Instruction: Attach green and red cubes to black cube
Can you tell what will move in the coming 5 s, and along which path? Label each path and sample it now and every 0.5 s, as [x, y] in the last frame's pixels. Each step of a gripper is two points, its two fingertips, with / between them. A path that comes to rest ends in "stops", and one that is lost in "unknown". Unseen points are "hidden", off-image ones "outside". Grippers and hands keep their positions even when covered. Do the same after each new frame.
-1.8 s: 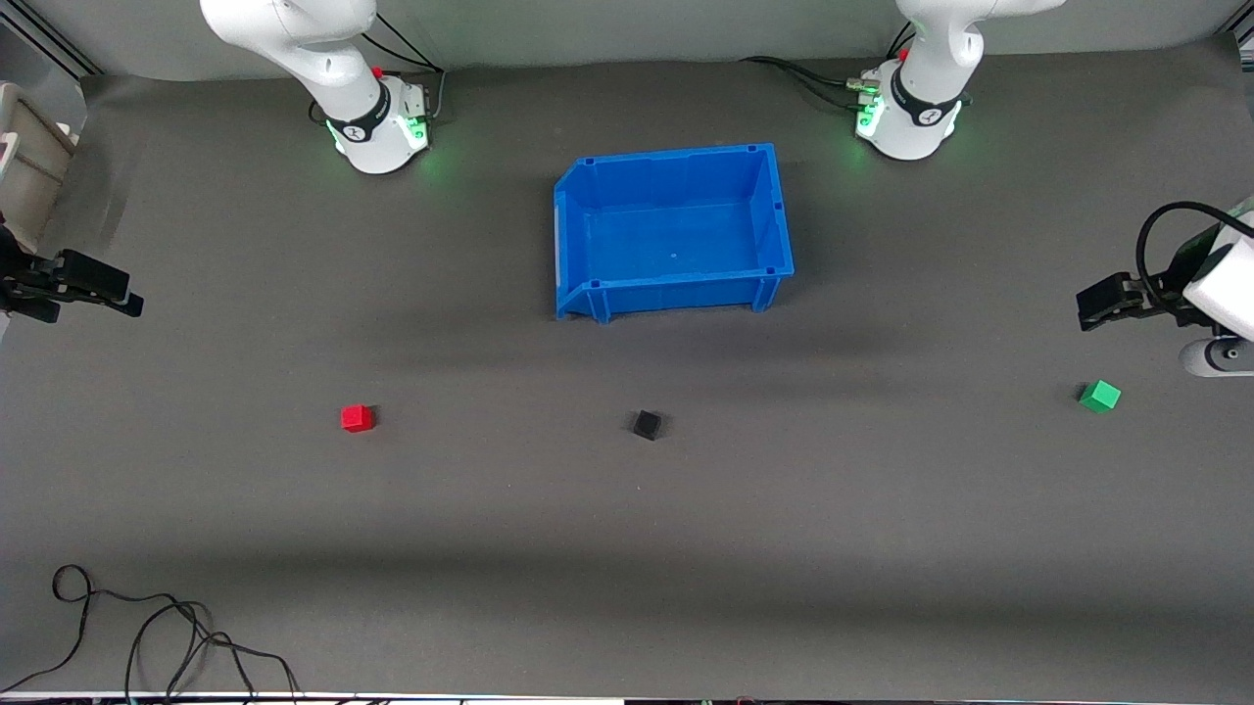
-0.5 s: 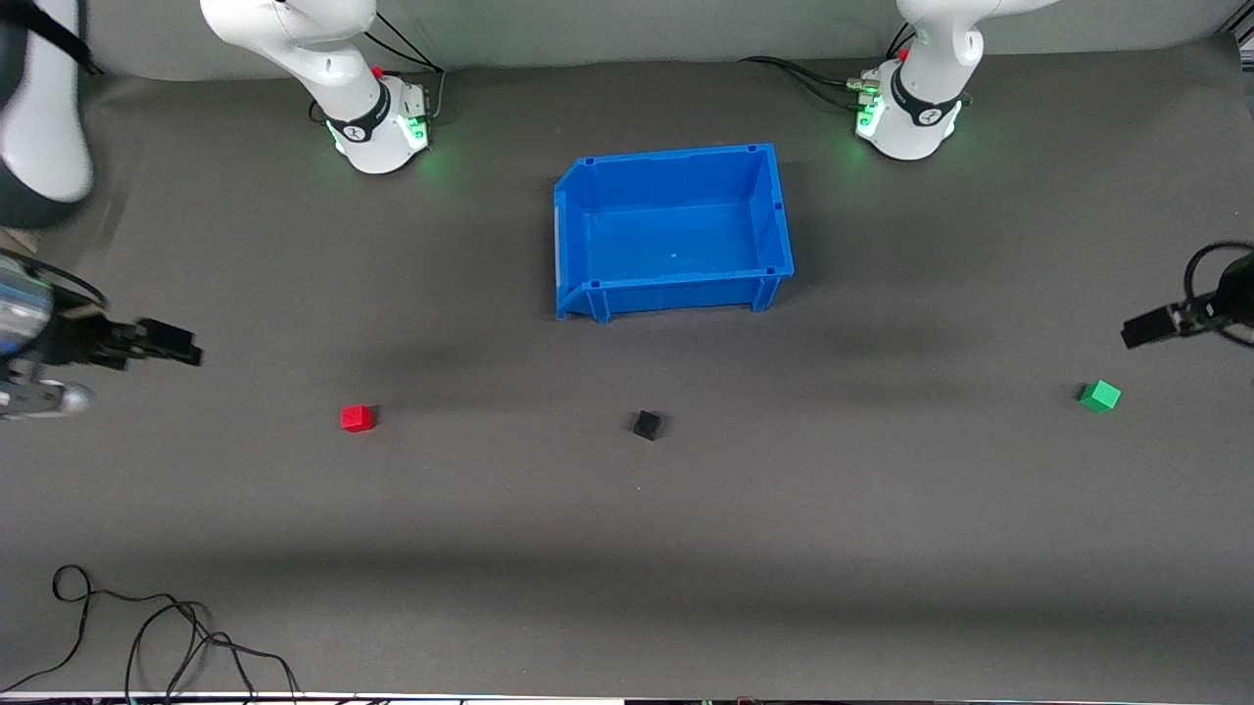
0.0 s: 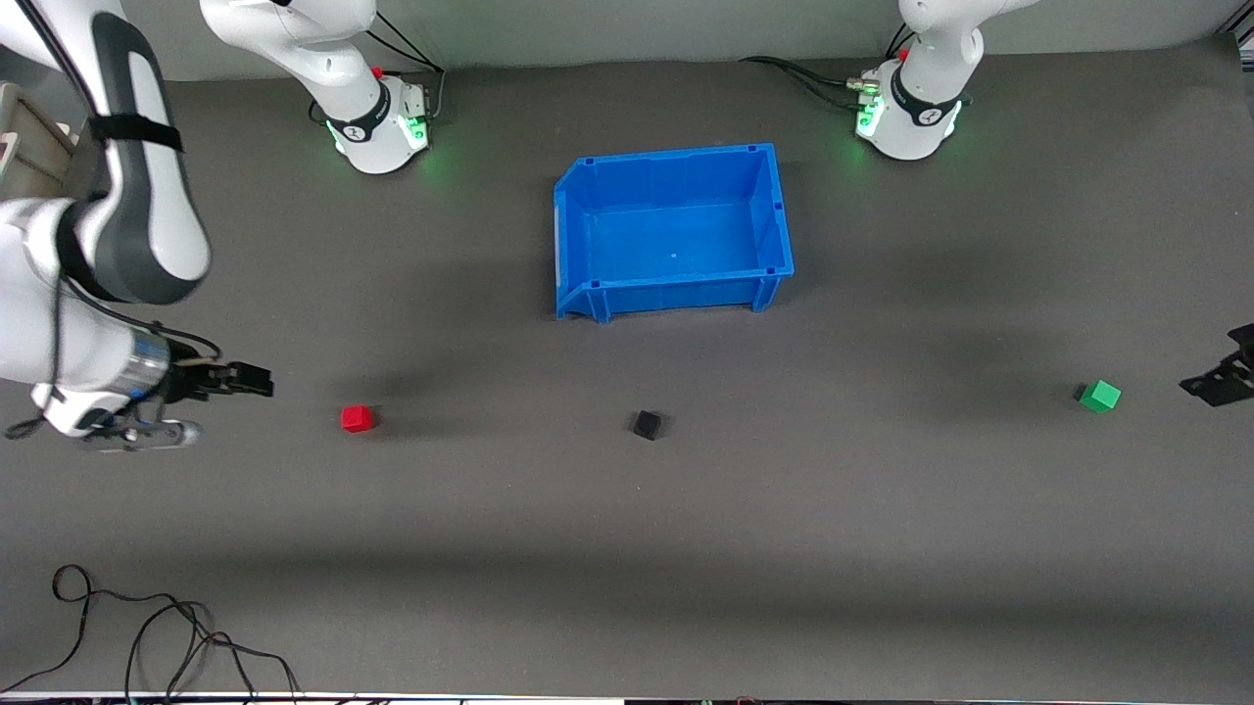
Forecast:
green cube: [1099, 396] [1099, 396] [1099, 396] [1099, 396] [1099, 396] [1100, 396] [1102, 396] [1103, 400] [1075, 433] [1035, 452] [1023, 453]
robot's left gripper: [1189, 388]/[1233, 341] [1168, 413]/[1179, 358] [1141, 422]/[1146, 374] [1108, 418]/[1125, 376] [1094, 409]/[1109, 384] [1098, 414]/[1112, 388] [1097, 414]/[1111, 387] [1103, 414]/[1113, 396] [1079, 452]/[1083, 430] [1036, 468]/[1036, 444] [1025, 468]/[1026, 445]
robot's right gripper: [209, 394]/[269, 391] [271, 420]/[327, 414] [294, 435]/[348, 427] [305, 442]/[358, 436] [345, 448]/[394, 441] [345, 448]/[394, 441] [341, 445]/[389, 440] [341, 441]/[389, 436] [339, 438]/[387, 433] [342, 437]/[383, 433] [356, 432]/[370, 431]

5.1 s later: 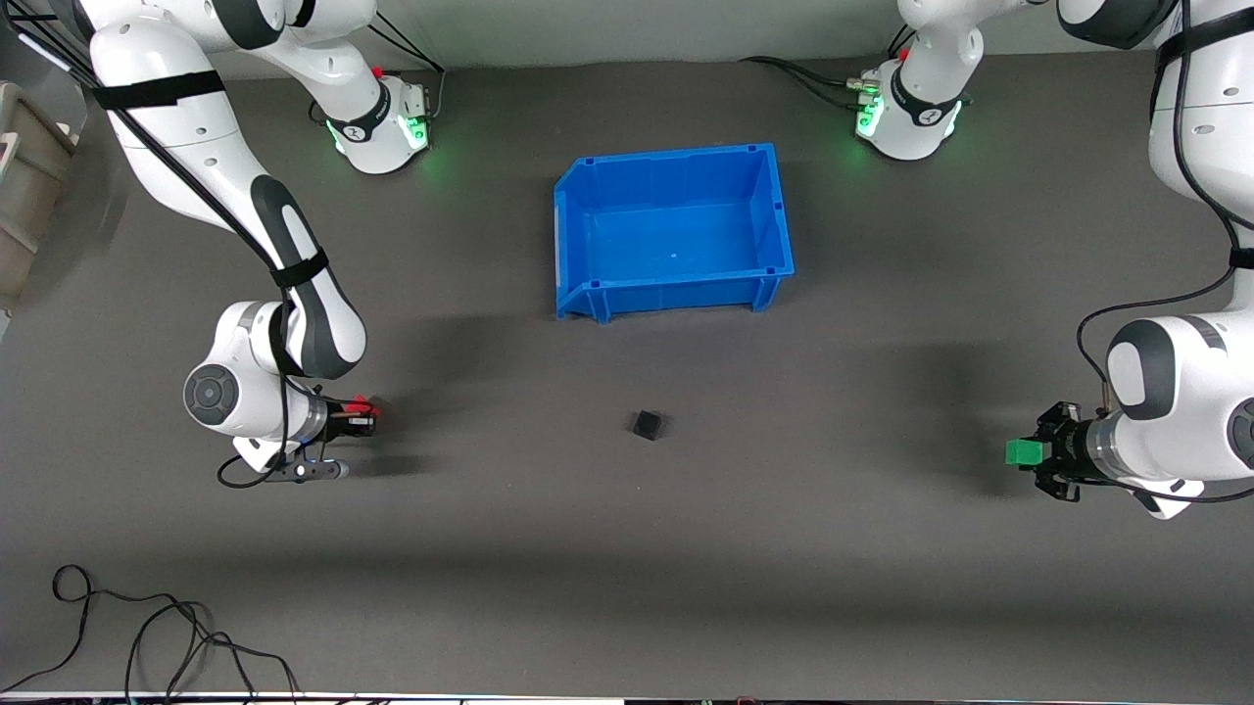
red cube: [357, 411] [362, 404] [363, 402] [364, 405] hidden [366, 405] [364, 404] [363, 405] [358, 407] [384, 407] [426, 407]
green cube: [1023, 452] [1025, 452] [1025, 452] [1025, 456] [1004, 457] [983, 460] [955, 465] [910, 471] [878, 474] [828, 474] [809, 478]
robot's left gripper: [1026, 467]/[1027, 443] [1028, 466]/[1029, 442] [1027, 466]/[1028, 443] [1032, 469]/[1031, 444] [1005, 472]/[1004, 447] [993, 475]/[991, 451] [962, 480]/[960, 455] [919, 484]/[917, 460] [884, 489]/[881, 465] [830, 488]/[827, 465] [818, 490]/[810, 467]
robot's right gripper: [357, 431]/[367, 431] [366, 424]/[367, 424] [357, 431]/[390, 427] [338, 430]/[381, 406] [369, 426]/[409, 395] [348, 429]/[386, 395] [345, 422]/[378, 384] [353, 412]/[371, 392] [351, 408]/[366, 395] [379, 403]/[395, 398] [429, 400]/[439, 407]

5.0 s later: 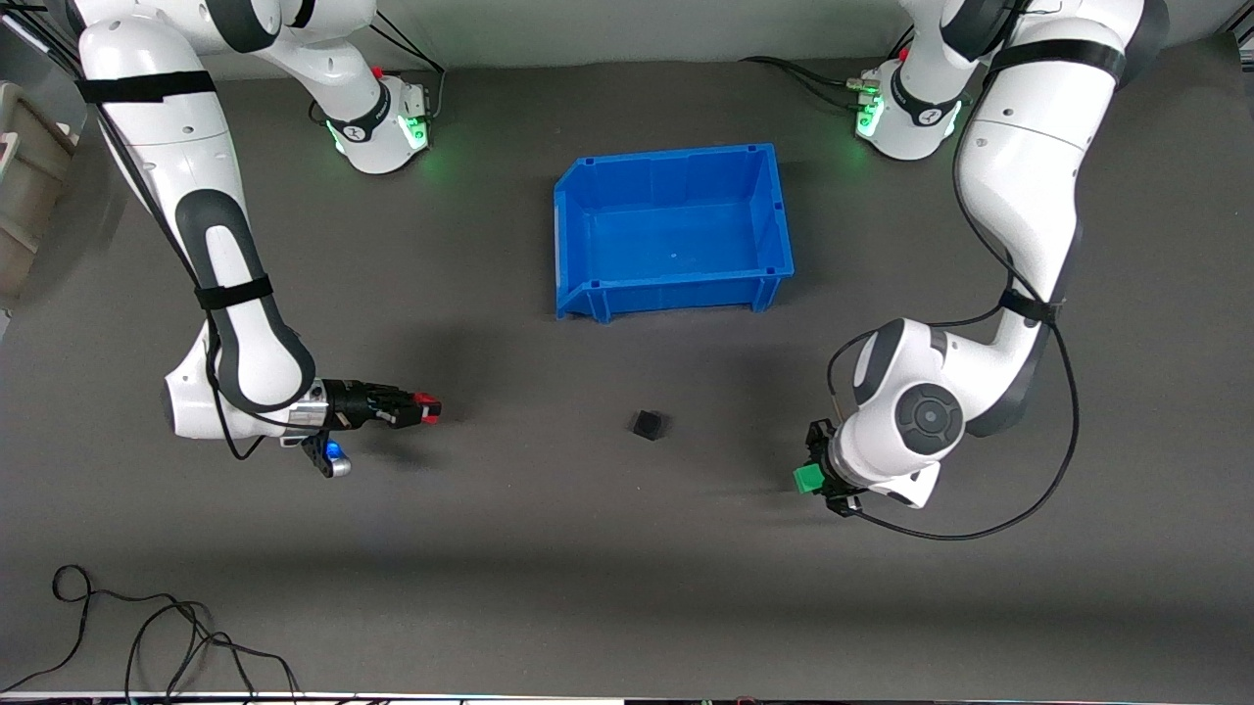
red cube: [425, 407] [460, 410] [504, 427] hidden [537, 443] [549, 439] [564, 435] [587, 436] [617, 433] stops
green cube: [809, 478] [752, 462] [705, 450] [697, 448] [689, 444] [679, 436] [670, 427] stops
robot's left gripper: [818, 490]/[810, 467] [760, 475]/[754, 453] [712, 461]/[707, 439] [703, 456]/[698, 434] [698, 456]/[693, 435] [694, 453]/[689, 432] [681, 444]/[677, 423] stops
robot's right gripper: [428, 400]/[439, 407] [457, 402]/[473, 406] [499, 430]/[519, 420] [517, 457]/[533, 440] [531, 459]/[545, 441] [543, 445]/[564, 443] [566, 428]/[577, 447] [593, 428]/[595, 450] [624, 427]/[625, 448] stops

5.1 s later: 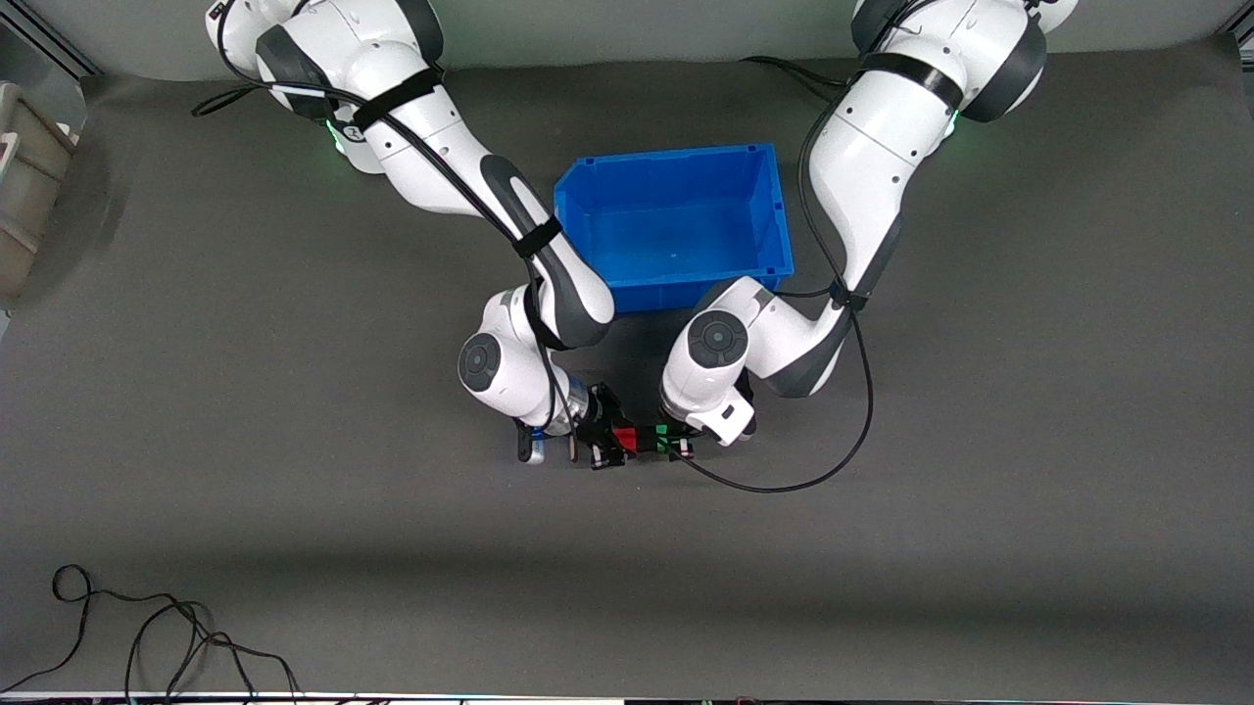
robot's left gripper: [670, 449]/[666, 418] [675, 466]/[669, 416] [726, 460]/[742, 407] [835, 437]/[876, 396] [964, 373]/[1027, 351] [1084, 325]/[1153, 313] [1114, 319]/[1194, 314] [1130, 327]/[1213, 321] [1139, 326]/[1226, 319] [1126, 329]/[1213, 325] [1115, 317]/[1203, 317]
robot's right gripper: [629, 430]/[631, 456] [632, 424]/[635, 474] [598, 433]/[607, 490] [450, 393]/[490, 436] [248, 321]/[313, 330] [179, 319]/[247, 320] [162, 322]/[230, 320] [121, 316]/[197, 310] stops

